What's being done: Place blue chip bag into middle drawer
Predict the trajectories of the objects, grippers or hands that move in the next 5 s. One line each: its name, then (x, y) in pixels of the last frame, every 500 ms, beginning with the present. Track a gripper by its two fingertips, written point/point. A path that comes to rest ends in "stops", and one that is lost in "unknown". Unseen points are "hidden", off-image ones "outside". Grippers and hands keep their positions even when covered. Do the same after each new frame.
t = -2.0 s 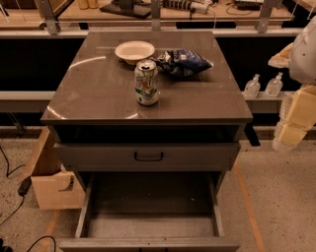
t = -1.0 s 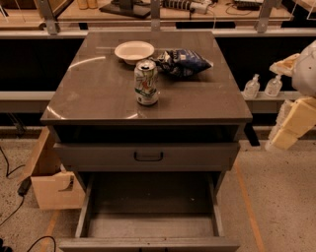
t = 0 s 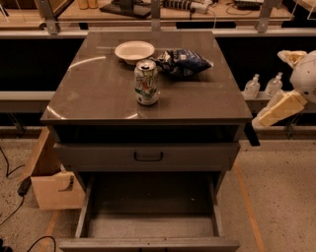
blue chip bag: (182, 62) (182, 62) (182, 62) (182, 62) (182, 62) (182, 62) (182, 62) (180, 63) (177, 65) (183, 63) (200, 51)
robot gripper: (255, 125)/(279, 54) (245, 119)/(272, 51) (235, 114)/(265, 49) (222, 102)/(251, 43) (209, 90)/(238, 36) (199, 78)/(224, 34) (189, 66)/(210, 32) (187, 63)/(196, 46) (182, 62)/(184, 55) (190, 57)/(192, 51) (211, 43)/(214, 37)

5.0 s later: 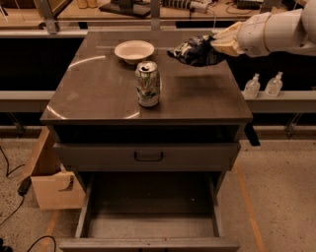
blue chip bag: (200, 51) (226, 52) (232, 64) (228, 75) (223, 83) (214, 98) (200, 125) (186, 152) (181, 160) (164, 184) (151, 203)
robot gripper: (211, 43)/(214, 37) (237, 42)/(239, 35) (243, 53)/(246, 46) (240, 64)/(244, 57) (235, 71)/(239, 64) (228, 86)/(231, 78) (215, 116)/(218, 108) (202, 144)/(205, 136) (197, 153)/(200, 146) (180, 178)/(183, 172) (166, 198)/(168, 192)

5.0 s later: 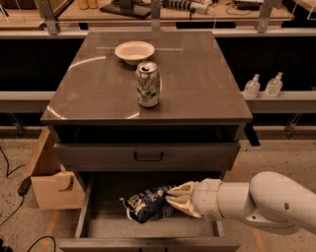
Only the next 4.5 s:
blue chip bag: (151, 203) (155, 202) (159, 201) (160, 203) (155, 205) (153, 211) (159, 222) stops
robot gripper: (166, 198)/(168, 192) (169, 198)/(171, 192) (172, 198)/(174, 192) (172, 200)/(174, 195) (166, 203)/(168, 198) (161, 206)/(166, 199) (157, 210)/(168, 195) (162, 216)/(186, 189) (182, 206)/(193, 193) (195, 199)/(197, 195)

